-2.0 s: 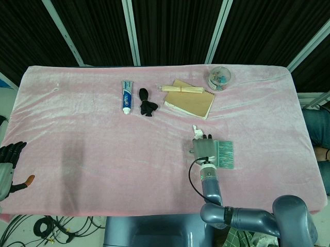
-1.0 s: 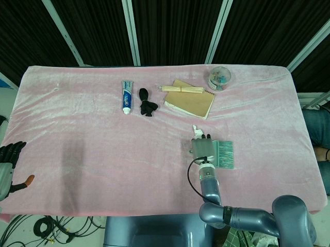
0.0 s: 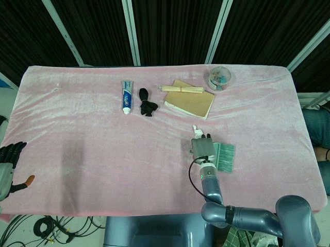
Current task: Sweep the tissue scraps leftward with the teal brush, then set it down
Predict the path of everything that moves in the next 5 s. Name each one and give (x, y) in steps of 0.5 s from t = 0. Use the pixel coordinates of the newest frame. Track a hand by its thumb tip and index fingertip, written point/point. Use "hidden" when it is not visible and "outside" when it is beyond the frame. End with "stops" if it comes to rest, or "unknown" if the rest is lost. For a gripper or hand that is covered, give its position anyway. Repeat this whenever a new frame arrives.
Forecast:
teal brush: (216, 156) (214, 154) (225, 165) (228, 172) (225, 181) (211, 183) (197, 181) (184, 175) (191, 172) (183, 180) (179, 167)
crumpled white tissue scrap: hidden (212, 180) (212, 180) (212, 180) (212, 180) hidden hidden (188, 180) (184, 179) hidden (183, 169)
right robot hand: (195, 154)/(194, 148) (193, 152)/(193, 146) (206, 157)/(206, 150) (210, 165)/(210, 158) (207, 174)/(208, 167) (196, 177)/(196, 170) (184, 174)/(185, 167) (175, 166)/(176, 159) (180, 165)/(181, 158) (172, 172)/(174, 165) (170, 158)/(172, 151)

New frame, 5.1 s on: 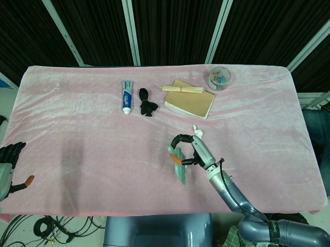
teal brush: (178, 164) (193, 136) (195, 126) (197, 130) (185, 134) (174, 136) (190, 135) (194, 154) (187, 170) (175, 167) (173, 148)
crumpled white tissue scrap: (198, 133) hidden hidden hidden hidden (166, 139) stops
crumpled white tissue scrap: (183, 169) (183, 169) (183, 169) (183, 169) (183, 169) (183, 169) (183, 169) (183, 169) (183, 169) hidden (170, 172)
right robot hand: (170, 154)/(172, 148) (183, 126)/(185, 120) (182, 119)/(185, 112) (183, 124)/(184, 118) (175, 125)/(177, 119) (168, 125)/(170, 119) (178, 128)/(180, 122) (180, 149)/(181, 142) (174, 166)/(174, 159) (164, 161)/(166, 154) (166, 139)/(168, 132)

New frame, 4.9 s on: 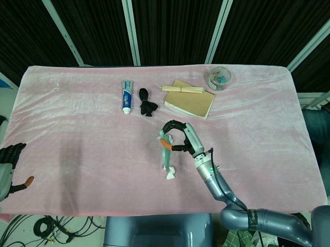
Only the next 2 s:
teal brush: (166, 150) (203, 139) (212, 140) (211, 152) (210, 155)
right robot hand: (161, 139)/(163, 132) (186, 138)/(186, 132) (193, 148)/(191, 141) (192, 158)/(187, 146) (204, 148)/(198, 124)

